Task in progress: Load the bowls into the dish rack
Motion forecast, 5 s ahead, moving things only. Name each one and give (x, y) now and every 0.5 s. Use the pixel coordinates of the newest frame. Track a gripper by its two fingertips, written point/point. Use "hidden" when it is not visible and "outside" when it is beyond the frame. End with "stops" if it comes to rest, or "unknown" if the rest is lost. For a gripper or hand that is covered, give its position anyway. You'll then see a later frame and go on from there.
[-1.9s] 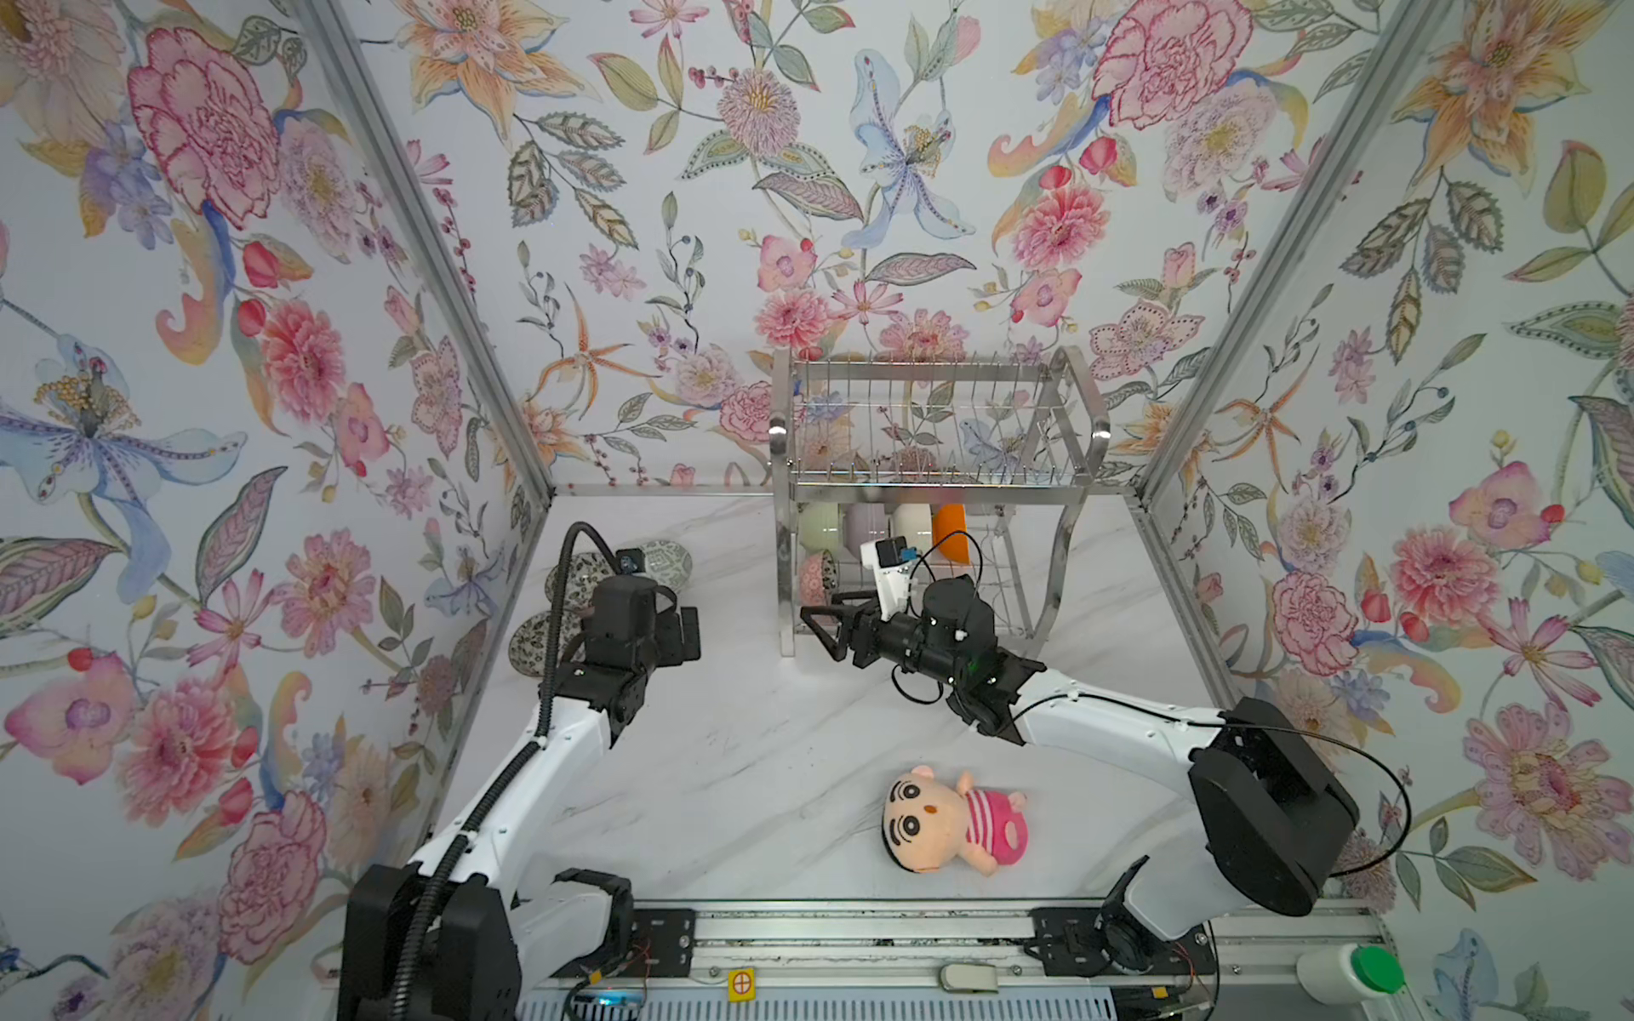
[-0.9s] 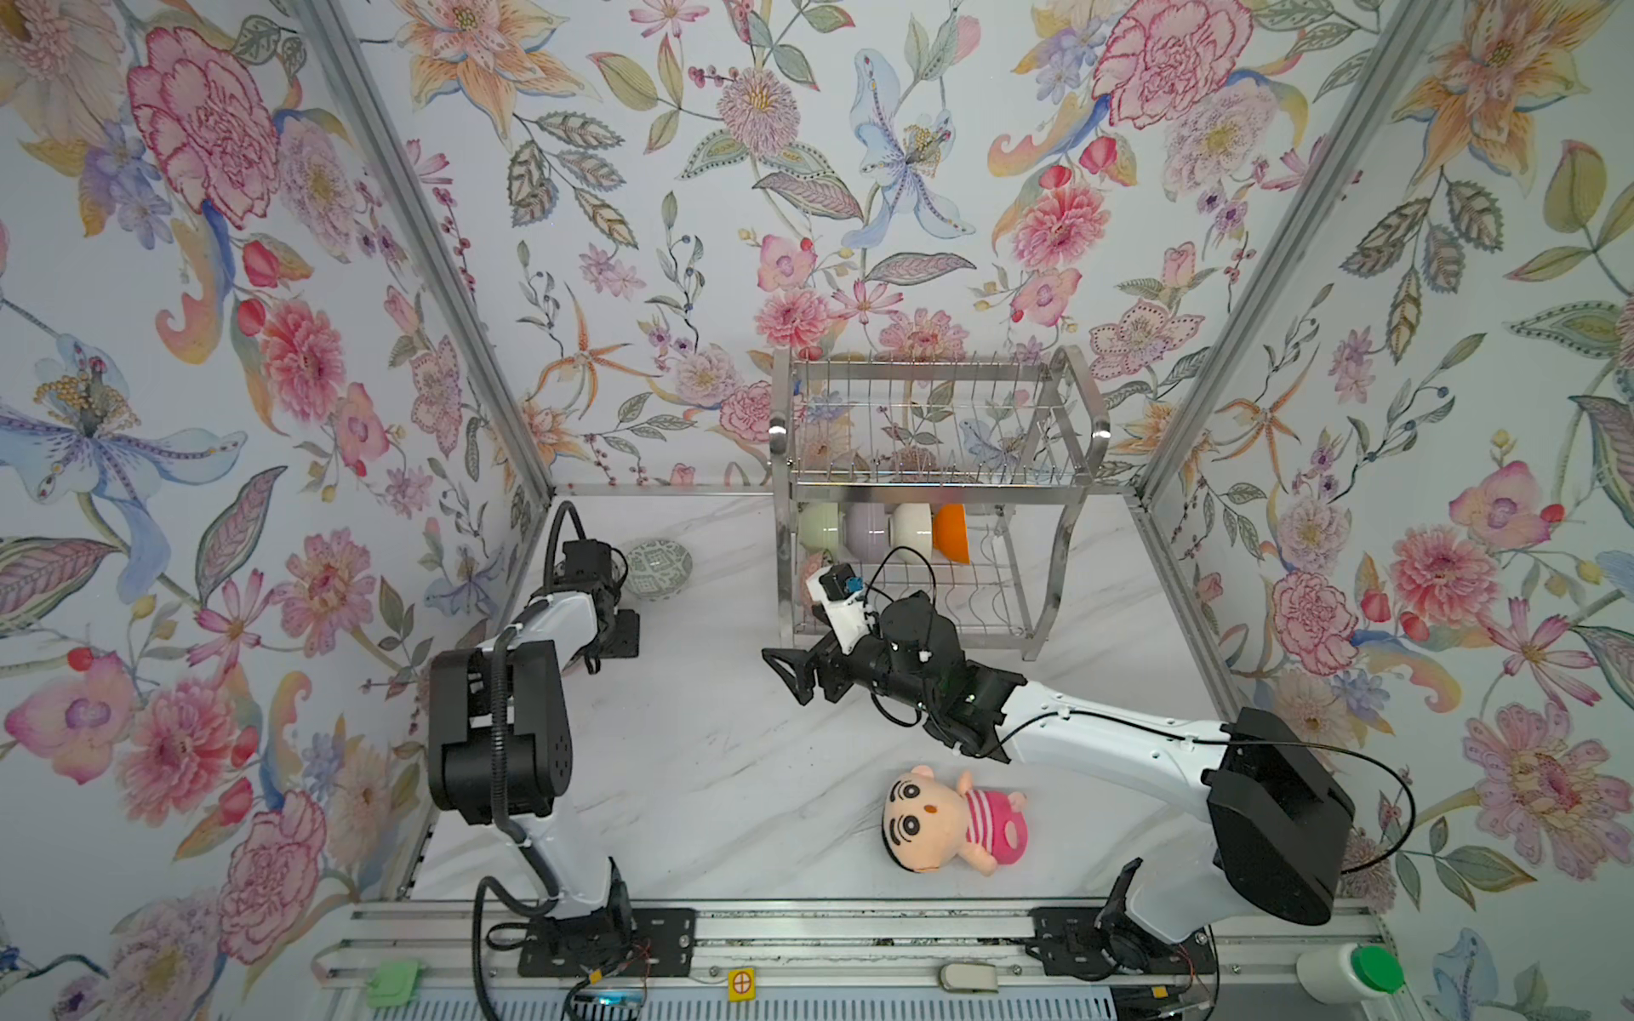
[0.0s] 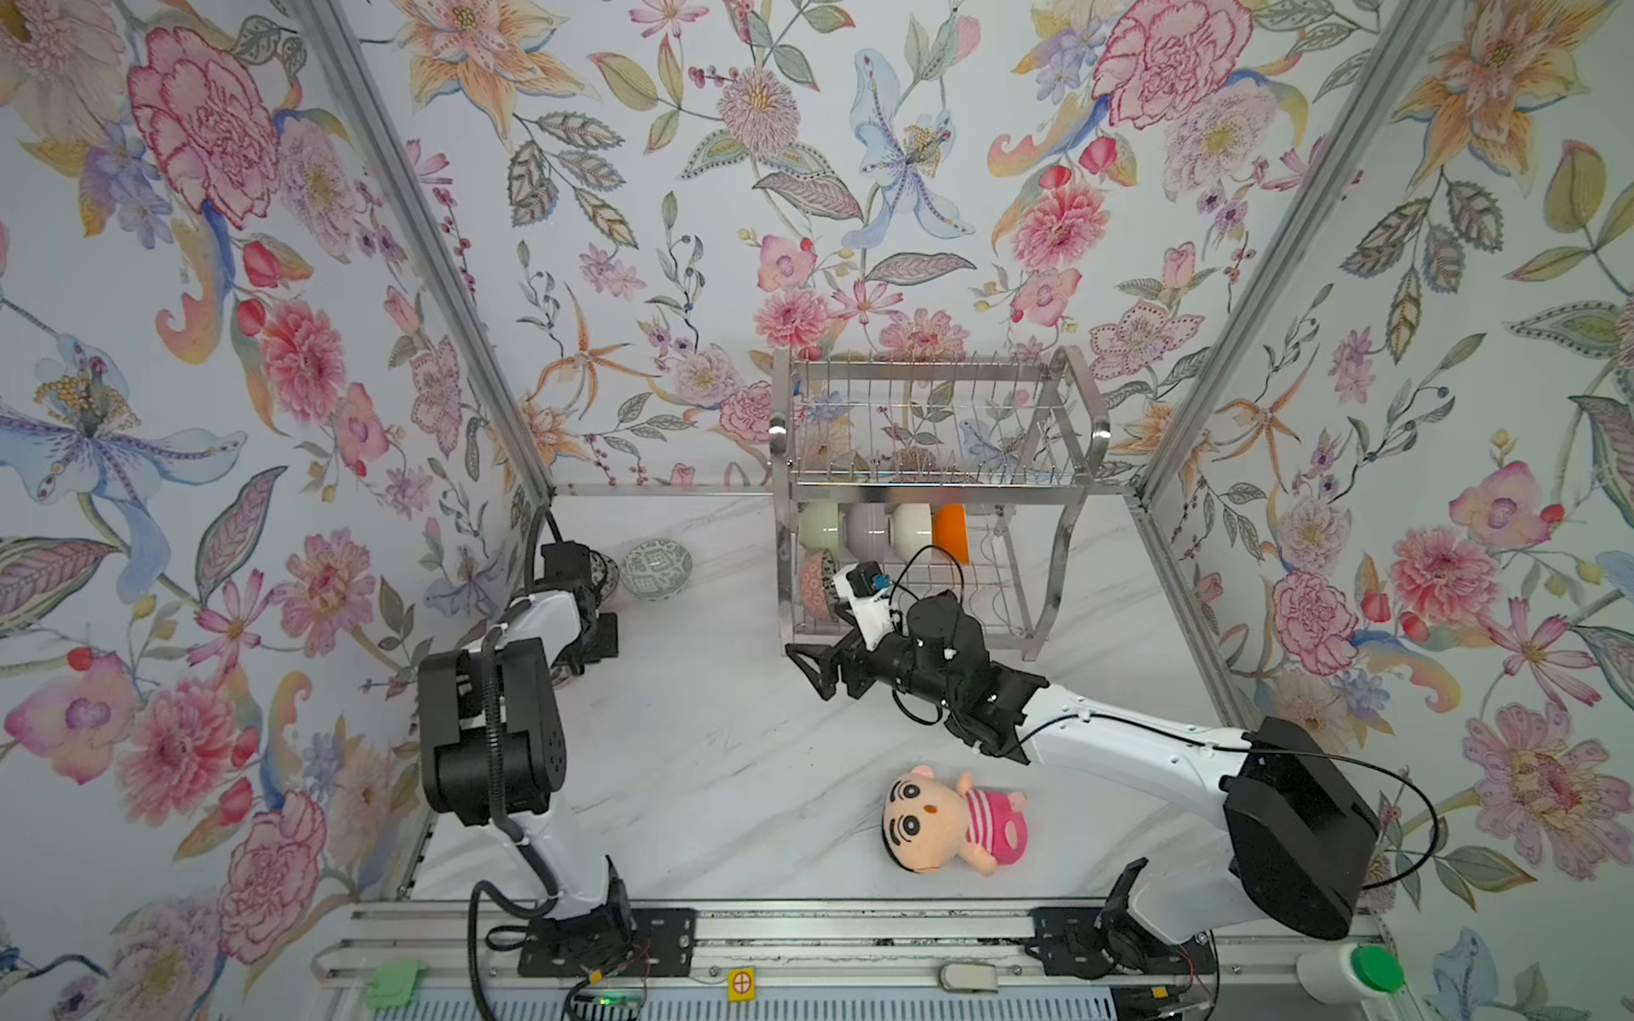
robot's left gripper: (585, 652)/(591, 652) (651, 670)/(657, 671) (748, 710)/(753, 712) (811, 715)/(817, 718) (824, 710)/(849, 722) (805, 671)/(864, 701) (714, 636)/(776, 643) (686, 691)/(720, 665) (684, 696)/(712, 669) (680, 706)/(712, 679) (700, 703)/(737, 681)
robot's right gripper: (788, 648)/(833, 609) (802, 643)/(847, 606) (856, 645)/(902, 609) (894, 639)/(942, 612) (899, 640)/(947, 615) (904, 634)/(953, 611) (855, 643)/(905, 620) (765, 700)/(806, 671) (752, 714)/(775, 698) (762, 720)/(770, 714) (789, 706)/(793, 703)

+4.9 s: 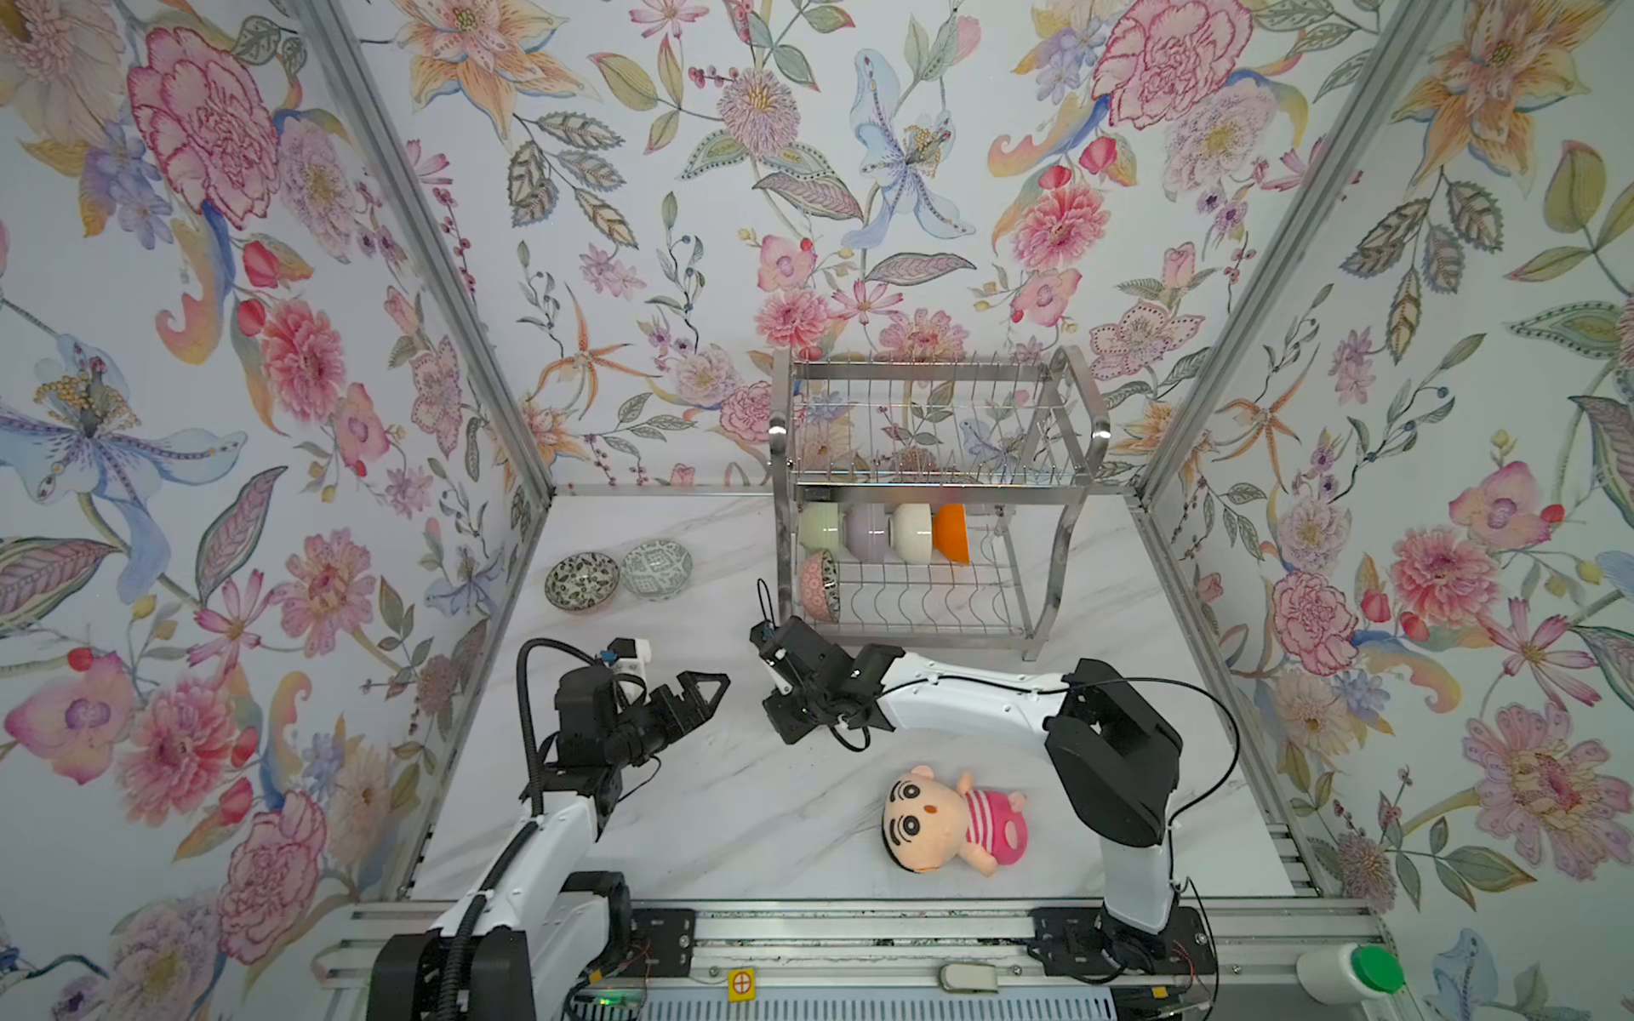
pink bowl with black floral interior: hidden (868, 643) (878, 597) (871, 592) stops
robot's left gripper: (691, 705)/(728, 681) (725, 692)/(768, 675) (779, 672)/(826, 665) (809, 648)/(860, 652) (810, 651)/(866, 663) (806, 653)/(862, 666) (806, 653)/(862, 667) (804, 656)/(861, 669) (784, 644)/(844, 658) (657, 605)/(722, 596) (573, 612)/(629, 575)
robot's right gripper: (777, 708)/(781, 705) (839, 653)/(842, 652) (863, 589)/(865, 589) (862, 579)/(864, 579) (851, 578)/(853, 579) (856, 577)/(857, 578) (857, 576)/(859, 576) (855, 572)/(860, 575) (864, 571)/(871, 574) (877, 568)/(897, 569) (779, 641)/(827, 605)

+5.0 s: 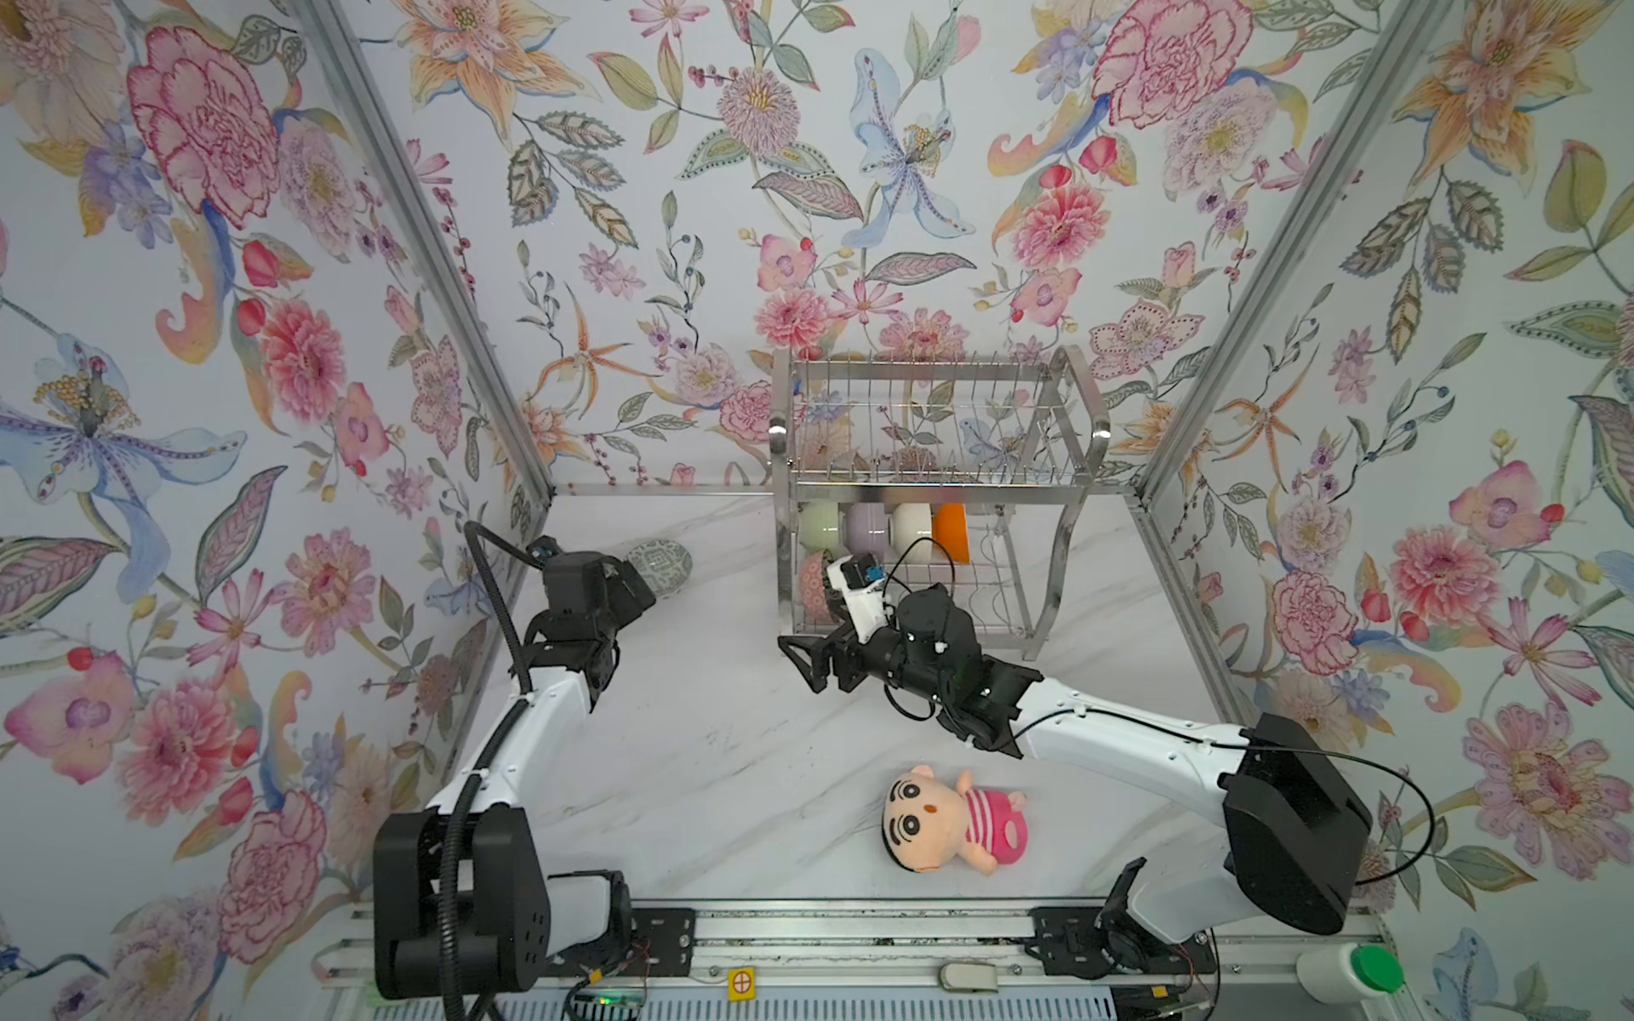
pink bowl with black floral interior: hidden hidden (582, 579) (582, 579) (584, 585) (585, 603) (636, 626) (720, 671) (803, 692) (831, 698) (836, 699)
robot's left gripper: (573, 612)/(629, 575) (534, 622)/(562, 572) (547, 624)/(567, 584) (553, 614)/(562, 597) (563, 615)/(565, 611) (561, 630)/(564, 627) (596, 655)/(599, 651) (691, 675)/(695, 674) (769, 690)/(774, 690) (803, 695)/(810, 697) (777, 675)/(836, 686)
robot's right gripper: (779, 641)/(827, 605) (709, 657)/(759, 607) (717, 652)/(768, 605) (757, 640)/(809, 602) (772, 630)/(826, 595) (775, 630)/(829, 594) (781, 634)/(834, 593) (822, 639)/(877, 601) (842, 650)/(898, 615) (863, 655)/(920, 625) (861, 653)/(919, 625)

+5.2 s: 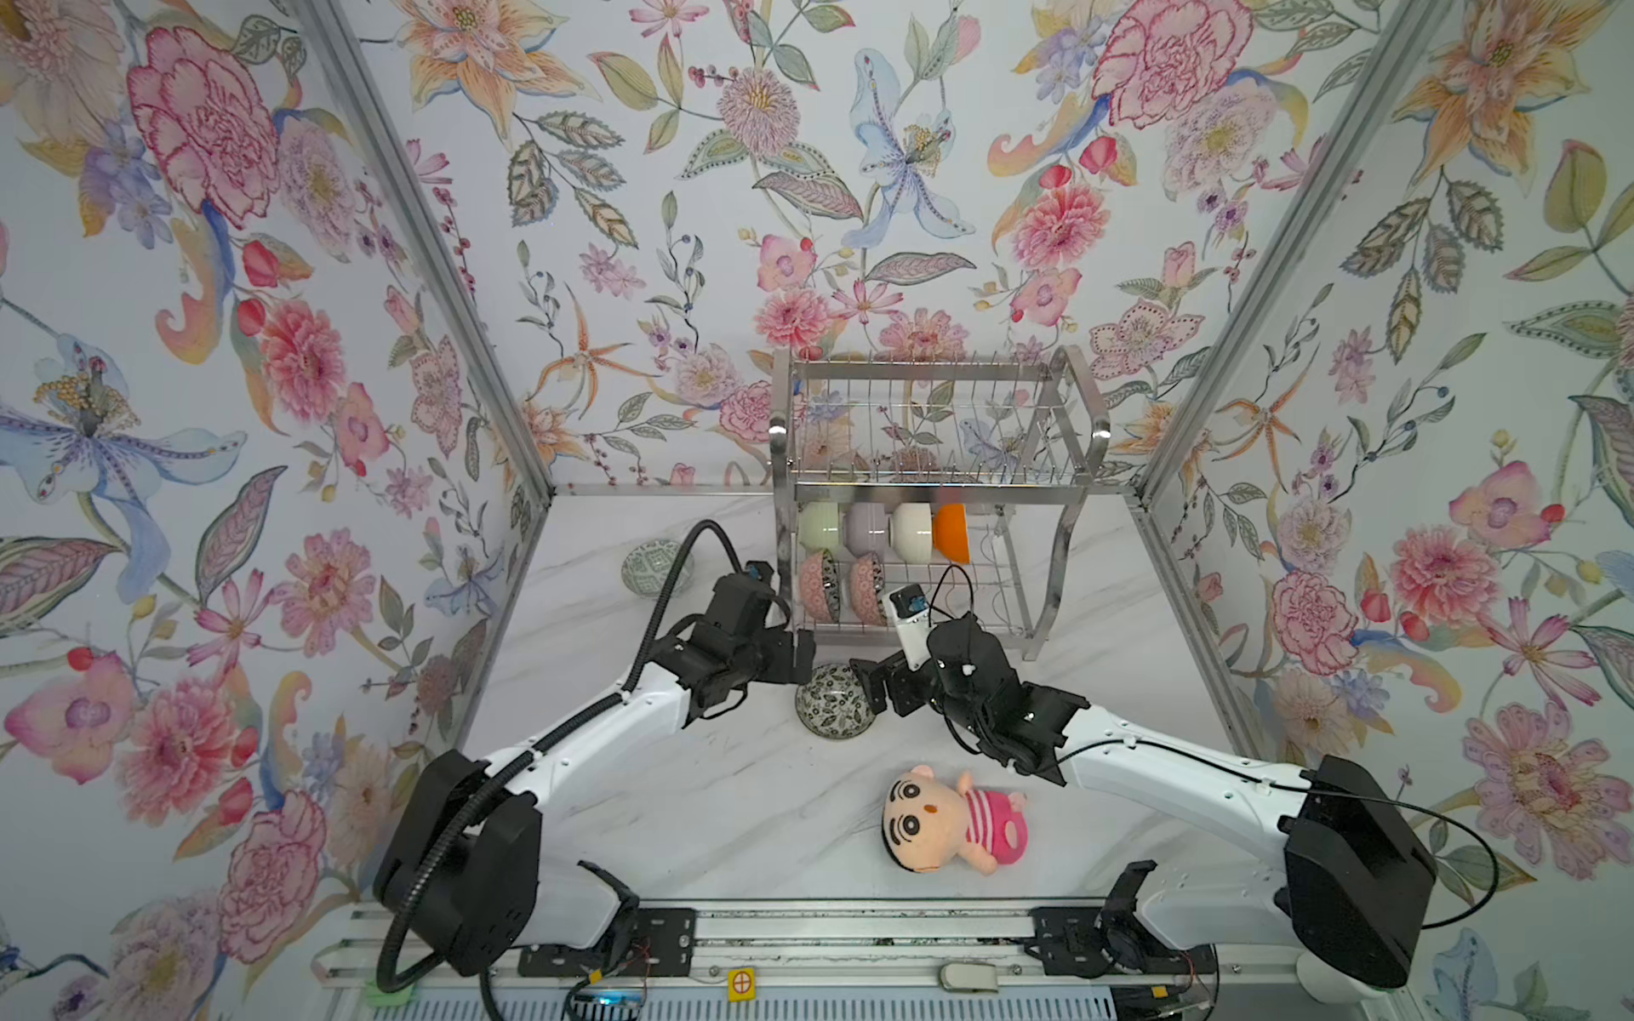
pink bowl with black floral interior: (835, 699) (835, 699) (835, 699) (835, 698) (845, 685) (871, 656) (945, 602) (932, 595) (917, 587) stops
robot's left gripper: (749, 643)/(811, 648) (701, 692)/(746, 670) (707, 713)/(743, 688) (709, 721)/(746, 696) (713, 721)/(749, 697) (774, 692)/(813, 683) (855, 647)/(902, 652) stops
robot's right gripper: (852, 664)/(908, 633) (787, 699)/(838, 662) (781, 724)/(810, 701) (794, 720)/(797, 718) (801, 717)/(804, 714) (846, 664)/(848, 663) (931, 591)/(933, 591) (925, 581)/(927, 582) (909, 568)/(911, 569) stops

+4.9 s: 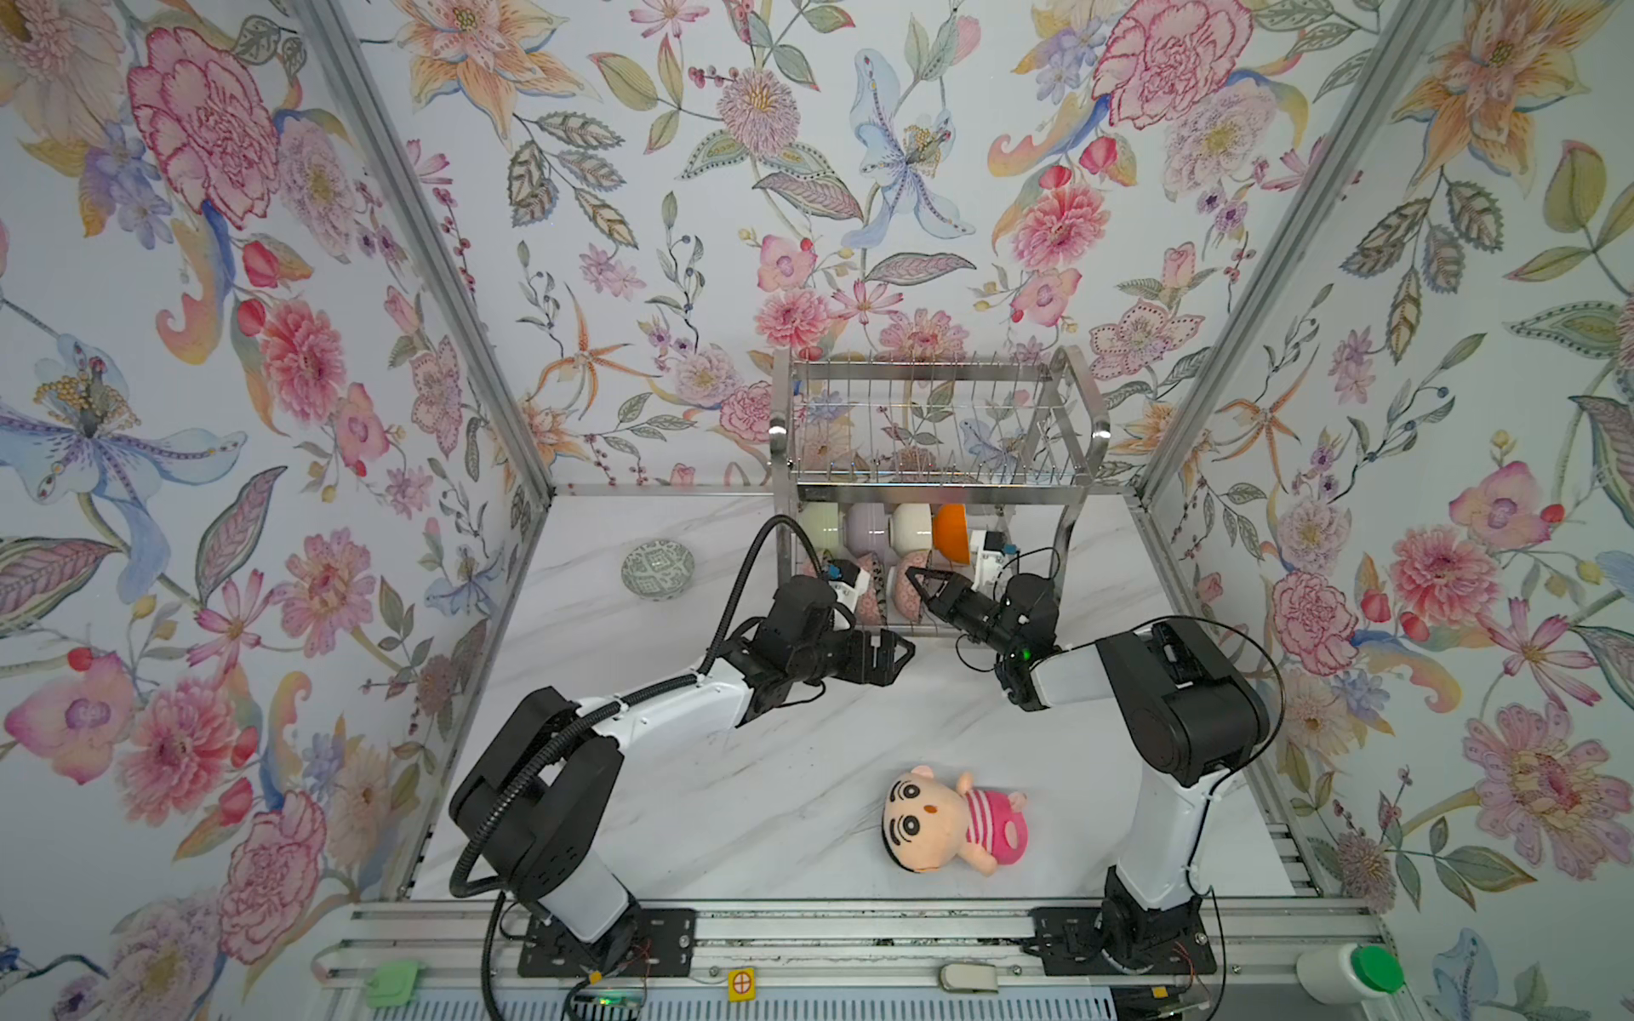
robot's left gripper: (861, 641)/(913, 651) (859, 643)/(911, 654) (853, 643)/(906, 653) (850, 649)/(903, 659) (848, 648)/(901, 658) (806, 632)/(864, 643) (671, 609)/(735, 602) (596, 640)/(645, 604) (610, 630)/(643, 587) (621, 616)/(638, 585) (629, 595)/(636, 584)
robot's right gripper: (908, 571)/(909, 572) (908, 571)/(911, 573) (914, 573)/(918, 576) (932, 576)/(937, 580) (945, 578)/(953, 582) (950, 585)/(964, 587) (864, 601)/(909, 580) (766, 627)/(815, 582) (737, 652)/(784, 600) (738, 647)/(785, 595) (754, 648)/(801, 598)

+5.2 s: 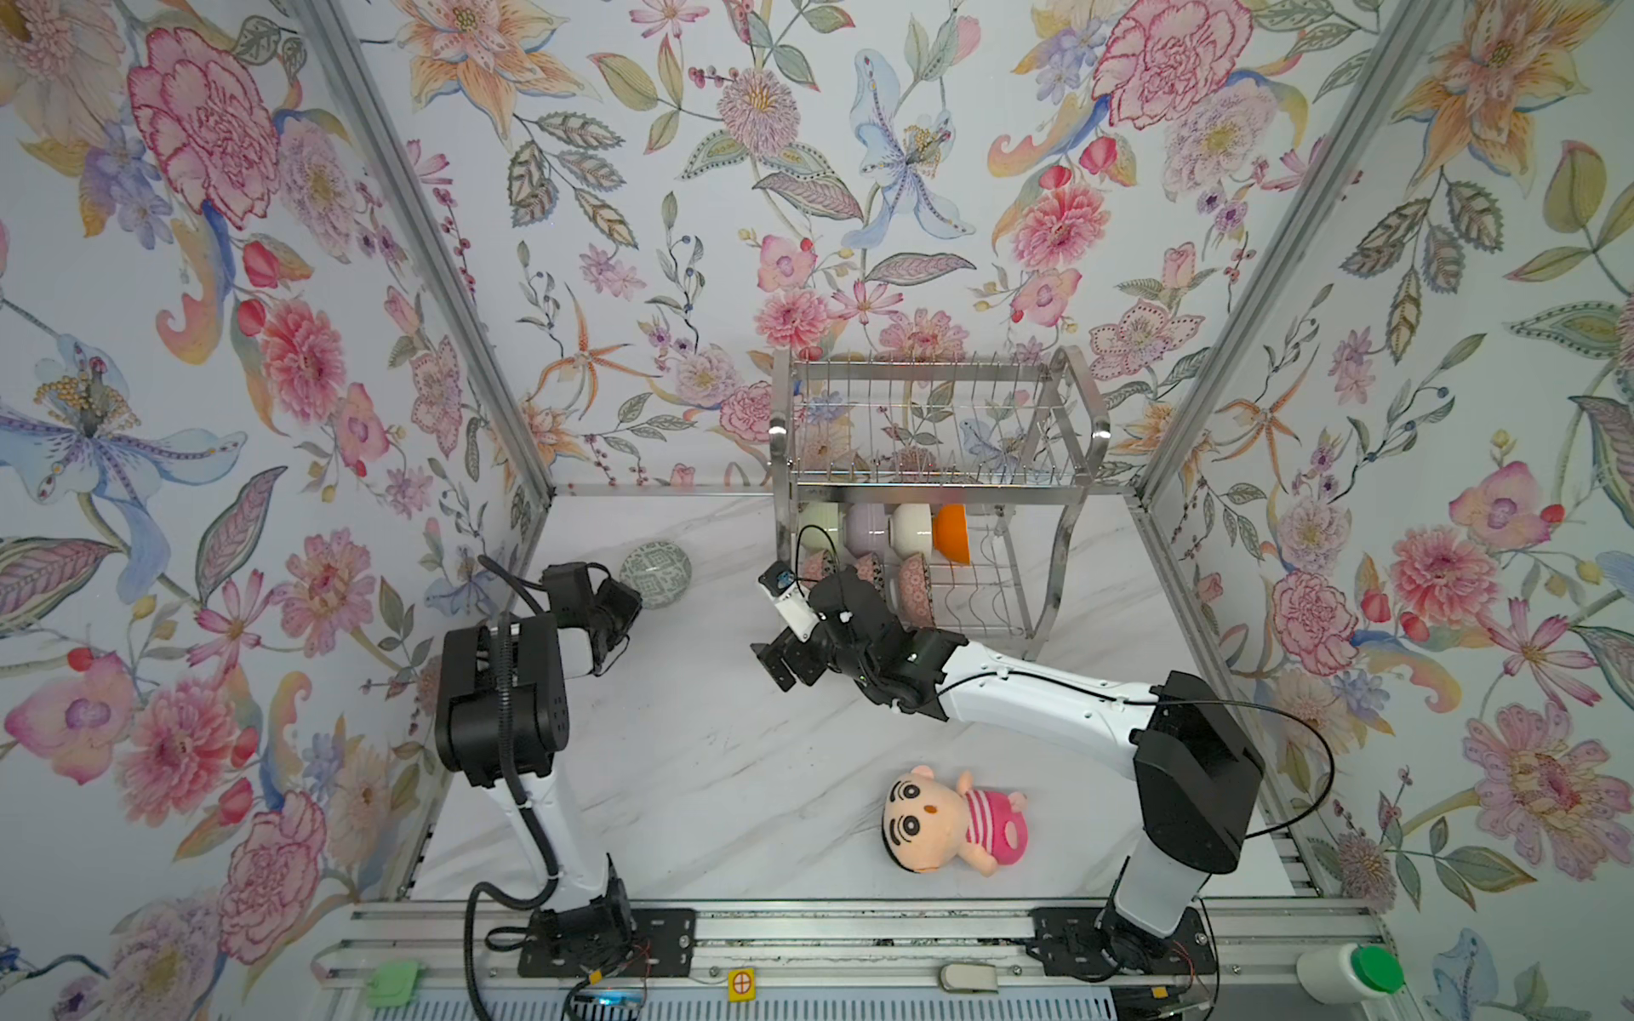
green patterned bowl: (654, 574) (649, 592) (677, 613) (735, 684) (829, 680) (862, 685) stops
robot's left gripper: (632, 599)/(635, 593) (632, 616)/(634, 613) (650, 632)/(653, 629) (703, 693)/(706, 692) (801, 673)/(805, 673) (833, 677)/(837, 678) (834, 678)/(839, 680) (825, 675)/(850, 681) (796, 647)/(845, 660) (714, 640)/(771, 634) (711, 685)/(760, 671)
robot's right gripper: (754, 647)/(801, 597) (757, 645)/(805, 595) (772, 645)/(820, 595) (824, 644)/(875, 600) (862, 642)/(918, 604) (923, 638)/(984, 616) (920, 639)/(980, 619) (919, 642)/(978, 622) (917, 642)/(976, 624) (865, 676)/(921, 647) (810, 708)/(854, 675)

